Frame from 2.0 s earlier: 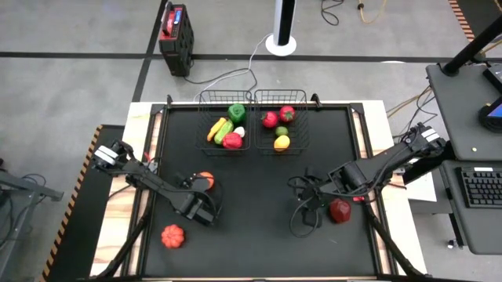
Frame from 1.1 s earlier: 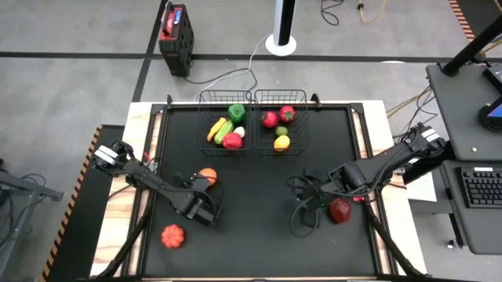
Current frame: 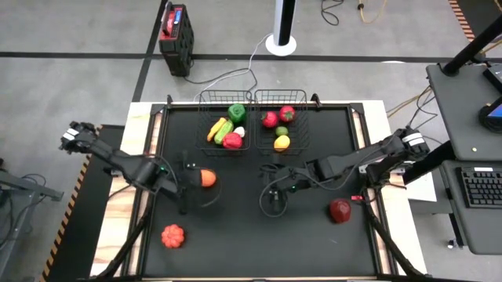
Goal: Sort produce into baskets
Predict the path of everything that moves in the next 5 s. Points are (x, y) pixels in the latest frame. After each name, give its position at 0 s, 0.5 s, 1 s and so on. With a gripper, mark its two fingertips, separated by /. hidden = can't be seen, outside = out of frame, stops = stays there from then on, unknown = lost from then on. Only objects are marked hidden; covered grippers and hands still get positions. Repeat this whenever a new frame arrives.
orange: (206, 178) (206, 178) (206, 178) (206, 178) (206, 178) (206, 178) (206, 178) (207, 178) (225, 186) (238, 191) (247, 197)
left gripper: (203, 168)/(210, 190) (209, 169)/(209, 192) (209, 170)/(207, 193) (208, 168)/(206, 192) (208, 168)/(207, 192) (209, 168)/(208, 191) (208, 170)/(208, 190) (208, 171)/(208, 188) (225, 177)/(226, 196) (237, 181)/(241, 202) (245, 187)/(250, 206)
right gripper: (264, 174)/(266, 197) (266, 175)/(267, 197) (266, 175)/(267, 197) (266, 175)/(267, 197) (266, 175)/(267, 197) (266, 175)/(267, 197) (266, 175)/(267, 197) (266, 175)/(267, 197) (265, 184)/(269, 206) (264, 199)/(266, 219) (259, 195)/(259, 214)

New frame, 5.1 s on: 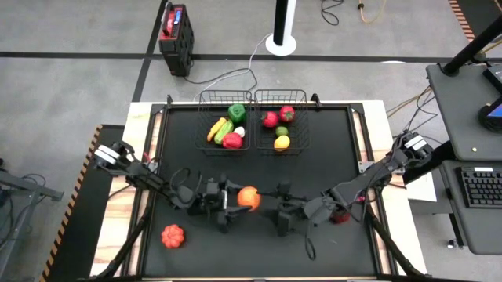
orange: (249, 198) (252, 199) (251, 195) (251, 195) (250, 191) (259, 162) (273, 127) (282, 127) (289, 130) (292, 133) (291, 137)
left gripper: (247, 188)/(252, 208) (250, 188)/(255, 208) (249, 185)/(254, 204) (249, 184)/(254, 204) (246, 181)/(253, 202) (245, 179)/(250, 200) (242, 177)/(246, 197) stops
right gripper: (257, 193)/(257, 212) (256, 193)/(257, 212) (254, 188)/(256, 208) (253, 189)/(256, 208) (253, 184)/(256, 203) (263, 154)/(264, 173) (278, 119)/(274, 137) (285, 120)/(281, 137) (291, 122)/(288, 139) (292, 125)/(292, 143) (292, 127)/(292, 146)

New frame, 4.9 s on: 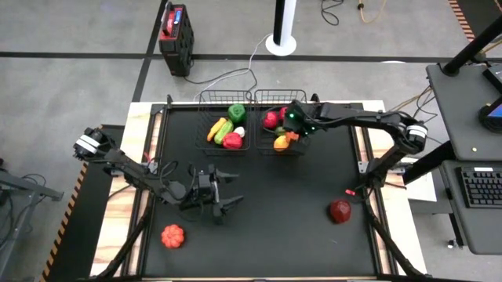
dark red apple: (340, 210) (340, 210) (340, 210) (340, 210) (340, 210) hidden (340, 210) (340, 210) (338, 210) (328, 208) (315, 199)
yellow lemon: (281, 143) (275, 141) (270, 139) stops
left gripper: (239, 175)/(243, 197) (236, 187)/(243, 208) (225, 198)/(234, 218) (216, 203)/(226, 224) (211, 204)/(223, 227) (202, 193)/(214, 217) (193, 180)/(206, 204) (191, 177)/(204, 198) stops
right gripper: (292, 128)/(292, 146) (292, 126)/(294, 146) (291, 124)/(294, 146) (309, 164)/(314, 186) (324, 191)/(331, 211) (330, 199)/(339, 219) (331, 201)/(340, 220) (331, 201)/(340, 219) (332, 201)/(339, 219) (323, 199)/(330, 217) (312, 190)/(317, 209)

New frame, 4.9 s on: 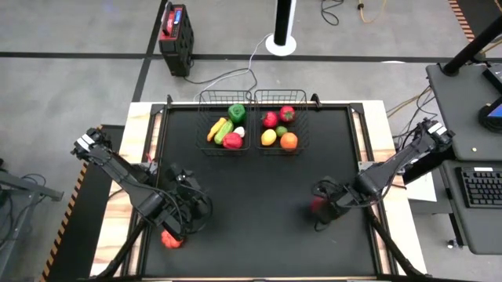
dark red apple: (321, 206) (293, 172) (275, 120) (283, 120) (288, 120) stops
left gripper: (192, 176)/(206, 197) (194, 173)/(208, 193) (195, 172)/(209, 192) (195, 172)/(209, 192) (195, 172)/(209, 192) (195, 172)/(209, 192) (196, 172)/(210, 193) (195, 177)/(209, 199) (187, 193)/(202, 214) (179, 209)/(194, 228) (172, 220)/(188, 238)
right gripper: (317, 197)/(322, 215) (293, 161)/(293, 183) (278, 111)/(275, 130) (284, 112)/(281, 130) (287, 112)/(285, 130) (287, 112)/(285, 131) (286, 110)/(284, 132) (283, 119)/(282, 141) (282, 144)/(281, 165) (281, 170)/(279, 190) (281, 185)/(278, 205)

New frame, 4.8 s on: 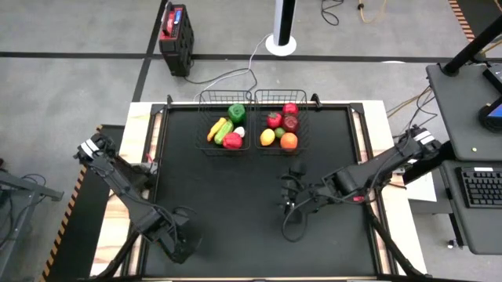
small orange pumpkin: hidden (173, 236) (173, 236) (173, 236) (173, 236) (173, 236) (173, 236) hidden hidden (204, 202) (229, 143)
left gripper: (174, 219)/(189, 237) (170, 221)/(186, 239) (168, 223)/(185, 240) (167, 224)/(184, 241) (166, 225)/(183, 242) (166, 226)/(181, 243) (167, 226)/(180, 244) (169, 227)/(180, 244) (181, 212)/(192, 229) (199, 193)/(210, 211) (227, 134)/(231, 153)
right gripper: (281, 185)/(278, 205) (280, 185)/(278, 205) (280, 185)/(278, 205) (279, 185)/(277, 205) (279, 185)/(276, 205) (278, 185)/(276, 205) (278, 185)/(276, 205) (278, 185)/(276, 205) (280, 184)/(277, 205) (282, 184)/(280, 204) (294, 180)/(293, 204)

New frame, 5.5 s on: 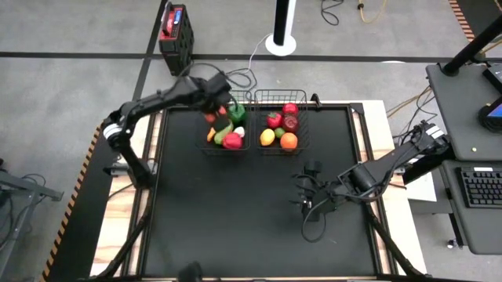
left gripper: (210, 109)/(221, 122) (211, 109)/(222, 122) (211, 110)/(222, 123) (212, 111)/(223, 123) (214, 111)/(225, 124) (215, 112)/(226, 126) (211, 110)/(224, 125) (210, 109)/(224, 126) (233, 144)/(232, 169) (251, 188)/(246, 218) (242, 175)/(236, 202)
right gripper: (293, 177)/(290, 202) (293, 176)/(290, 201) (293, 175)/(290, 200) (293, 174)/(290, 199) (293, 174)/(290, 199) (293, 174)/(290, 199) (293, 174)/(290, 199) (293, 174)/(290, 199) (284, 180)/(284, 205) (281, 184)/(289, 214) (273, 176)/(286, 205)

